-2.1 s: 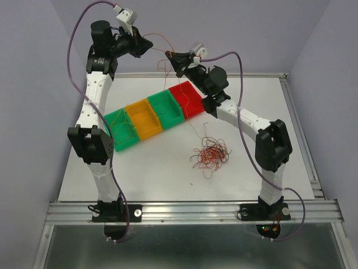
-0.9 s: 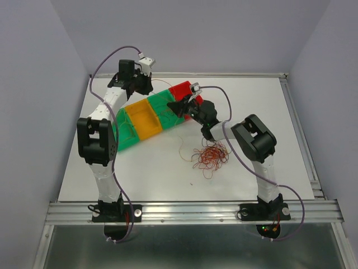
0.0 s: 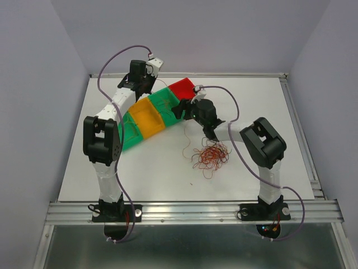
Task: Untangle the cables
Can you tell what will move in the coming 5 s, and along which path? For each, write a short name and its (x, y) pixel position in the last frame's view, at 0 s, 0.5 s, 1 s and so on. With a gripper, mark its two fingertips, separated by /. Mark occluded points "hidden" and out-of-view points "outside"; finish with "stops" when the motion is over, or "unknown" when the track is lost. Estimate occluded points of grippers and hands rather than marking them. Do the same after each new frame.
orange cable: (166, 101) (167, 104) stops
yellow cable: (187, 141) (190, 140) (193, 138) (194, 138) (195, 138) (197, 136) (197, 136) (197, 136) (197, 136) (195, 131) (181, 101)
robot's left gripper: (150, 86)/(150, 86) (159, 89)/(159, 89) (157, 99)/(157, 99) (159, 101)/(161, 105) (152, 82)/(161, 93) (174, 117)/(178, 132) (186, 139)/(184, 154) (191, 150)/(188, 161) (194, 153)/(193, 159) (191, 145)/(191, 145) (183, 93)/(183, 93)
robot's right gripper: (173, 108)/(183, 106) (182, 109)/(195, 107) (190, 117)/(203, 116) (193, 118)/(207, 116) (196, 120)/(209, 119) (205, 134)/(217, 132) (211, 142)/(223, 141) (212, 141)/(224, 141) (213, 141)/(224, 140) (209, 146)/(222, 145) (201, 145)/(213, 141)

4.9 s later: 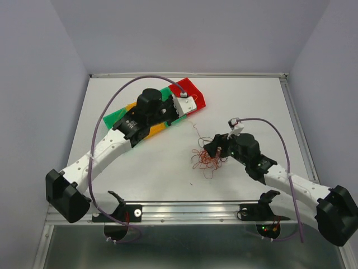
yellow cable: (187, 114) (161, 50) (135, 71) (117, 101) (119, 112) (121, 115) (122, 118) (123, 120) (123, 121) (123, 123) (124, 124)
robot's left gripper: (184, 108)/(184, 108) (163, 61)/(163, 61) (128, 69)/(128, 69) (122, 92)/(122, 92) (126, 107)/(126, 107) (122, 113)/(122, 113) (118, 120)/(118, 120) (118, 125)/(118, 125) (124, 119)/(124, 119) (124, 121)/(124, 121) (127, 127)/(127, 127)
robot's right gripper: (203, 145)/(216, 142) (196, 140)/(209, 135) (195, 136)/(207, 131) (194, 136)/(206, 130) (194, 136)/(206, 130) (193, 136)/(206, 130) (194, 137)/(206, 132) (194, 138)/(206, 132) (194, 138)/(206, 132) (194, 138)/(206, 132) (195, 140)/(207, 134)

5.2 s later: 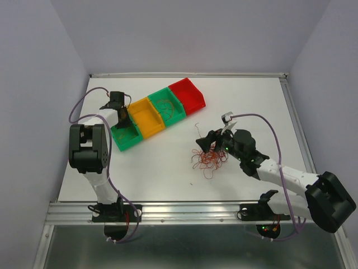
red and black cable tangle: (210, 157) (210, 157) (210, 157) (210, 157) (210, 157) (210, 157) (210, 157) (210, 157) (210, 157) (209, 156) (210, 145)
dark brown cable: (211, 151) (211, 151) (211, 151) (211, 151) (211, 151) (211, 151) (211, 151) (211, 151) (211, 151) (211, 151) (209, 144)
robot's left gripper: (124, 127)/(128, 126) (120, 122)/(124, 121) (111, 119)/(123, 116) (108, 102)/(117, 100) (117, 106)/(123, 106) (121, 120)/(123, 119) (122, 124)/(125, 123) (112, 110)/(120, 109) (120, 97)/(135, 102) (160, 102)/(172, 114) (168, 109)/(180, 122)
robot's right gripper: (195, 140)/(207, 134) (195, 140)/(206, 135) (195, 140)/(206, 134) (194, 141)/(206, 135) (194, 141)/(206, 135) (194, 141)/(205, 135) (194, 140)/(206, 134) (194, 140)/(206, 134) (203, 144)/(214, 142) (211, 148)/(218, 148) (210, 138)/(210, 138)

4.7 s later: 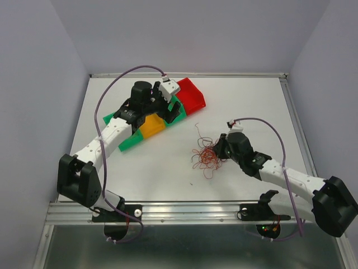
red and black cable tangle: (209, 156) (210, 138) (201, 119) (246, 148) (210, 141) (216, 144) (215, 142) (217, 141) (220, 141) (218, 143) (181, 148)
dark brown cable: (210, 151) (208, 138) (190, 133) (245, 159) (205, 148) (213, 152) (211, 150) (213, 149) (208, 144) (186, 134) (147, 117)
robot's left gripper: (168, 99)/(180, 113) (170, 110)/(181, 124) (167, 107)/(179, 123) (177, 112)/(186, 132) (200, 129)/(204, 151) (195, 130)/(201, 144) (201, 135)/(206, 147) (215, 140)/(216, 145) (203, 141)/(203, 141) (175, 125)/(175, 125) (151, 103)/(151, 103)
robot's right gripper: (213, 147)/(214, 147) (208, 111)/(208, 111) (242, 59)/(242, 59) (241, 99)/(241, 99) (232, 111)/(232, 111) (228, 106)/(228, 106) (232, 105)/(232, 105) (232, 104)/(232, 104) (256, 109)/(256, 109) (287, 116)/(287, 116) (243, 114)/(262, 119)

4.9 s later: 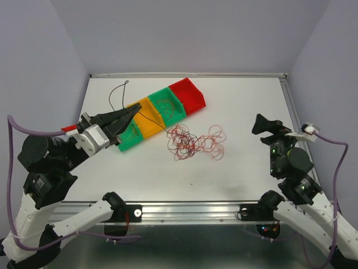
red and black cable tangle: (193, 143) (135, 165) (174, 160) (192, 162) (198, 166) stops
dark brown cable: (145, 115) (155, 127) (171, 114) (123, 48) (113, 94) (170, 85) (196, 83) (183, 72) (170, 61) (155, 54) (144, 76)
robot's left gripper: (146, 103)/(146, 103) (176, 108)/(176, 108) (176, 98)/(176, 98) (133, 34)/(133, 34) (115, 48)/(115, 48) (182, 75)/(182, 75) (193, 56)/(193, 56) (186, 49)/(186, 49) (182, 56)/(182, 56) (160, 26)/(160, 26) (140, 40)/(140, 40)
robot's right gripper: (256, 113)/(273, 121) (196, 139)/(207, 126) (176, 147)/(177, 144) (194, 154)/(203, 148) (200, 146)/(215, 139) (203, 127)/(221, 121) (217, 119)/(236, 117) (219, 120)/(237, 118) (218, 121)/(237, 119) stops

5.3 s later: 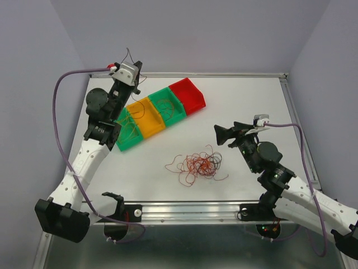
dark brown cable: (137, 89) (143, 103) (143, 109) (144, 115) (145, 118) stops
robot's left gripper: (141, 62)/(141, 62) (145, 78)/(145, 78) (144, 89)/(144, 89) (149, 108)/(149, 108) (145, 115)/(150, 119) (146, 102)/(157, 114) (163, 122)/(169, 138) (178, 142)/(179, 157) (183, 152)/(184, 160) (180, 157)/(180, 158) (176, 142)/(176, 142)
robot's right gripper: (216, 124)/(234, 121) (214, 126)/(232, 123) (213, 127)/(231, 123) (213, 127)/(230, 124) (203, 134)/(220, 129) (188, 153)/(198, 147) (186, 160)/(190, 158) (193, 146)/(193, 146) (195, 150)/(195, 150) stops

